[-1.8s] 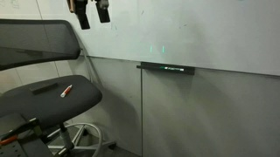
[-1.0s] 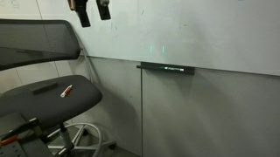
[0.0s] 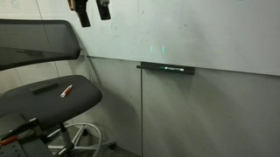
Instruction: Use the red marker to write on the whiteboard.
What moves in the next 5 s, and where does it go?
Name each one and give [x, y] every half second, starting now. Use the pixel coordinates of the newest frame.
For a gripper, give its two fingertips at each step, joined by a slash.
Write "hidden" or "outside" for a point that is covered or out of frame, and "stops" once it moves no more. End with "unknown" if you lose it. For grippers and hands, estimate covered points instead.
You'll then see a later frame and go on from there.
gripper: [106, 20]/[88, 28] [106, 20]/[88, 28] [105, 25]/[87, 32] [101, 35]/[81, 41] [98, 46]/[78, 51] [93, 57]/[73, 60] [89, 67]/[69, 70] [82, 75]/[62, 77] [75, 74]/[56, 77] [83, 80]/[67, 83] [88, 84]/[73, 87]

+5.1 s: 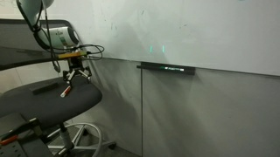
gripper: [88, 83]/[73, 87] [84, 83]/[69, 87] [80, 83]/[65, 87] [69, 85]/[51, 88] [67, 89]/[49, 90] [70, 88]/[51, 89] [76, 87]/[59, 88] [81, 91]/[64, 92] [79, 90]/[62, 92] [79, 91]/[62, 93] [81, 93]/[64, 95]

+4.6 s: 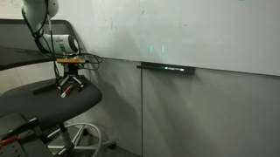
red marker: [66, 91] [69, 91] [71, 90] [73, 89] [76, 85] [84, 67] [92, 49] [103, 40] [107, 38] [109, 34] [112, 27]
gripper: [80, 92]/[63, 93] [81, 94]/[66, 95] [77, 94]/[71, 95] [75, 94]/[71, 95] [80, 89]/[76, 90] [89, 70]/[85, 71] [97, 51]/[94, 53] [109, 41]/[106, 44] [112, 39]/[110, 42] [114, 34]/[112, 37] [116, 26]/[115, 30]

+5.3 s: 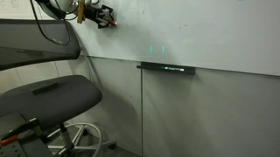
red marker: [112, 22] [111, 20] [109, 23] [109, 24] [111, 21] [115, 20] [119, 20] [120, 17] [118, 12] [115, 14] [103, 15]
gripper: [117, 21]/[116, 25] [116, 18]/[115, 22] [114, 22]/[113, 26] [113, 23]/[112, 27] [118, 21]/[116, 25] [120, 18]/[119, 22] [124, 19]/[123, 23] [125, 18]/[124, 22] [123, 10]/[122, 15] [120, 14]/[119, 18] [108, 17]/[106, 21]

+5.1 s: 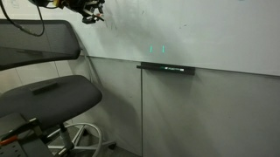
red marker: [99, 15] [91, 23] [91, 51] [79, 62] [70, 74] [78, 85] [77, 88] [73, 84] [73, 87] [72, 89] [59, 92]
gripper: [105, 14]/[103, 19] [96, 21]/[93, 26] [97, 53]/[93, 56] [87, 70]/[82, 72] [74, 77]/[70, 77] [82, 90]/[78, 90] [80, 91]/[76, 91] [76, 86]/[71, 86] [75, 88]/[70, 87] [78, 88]/[69, 88] [78, 88]/[69, 88]

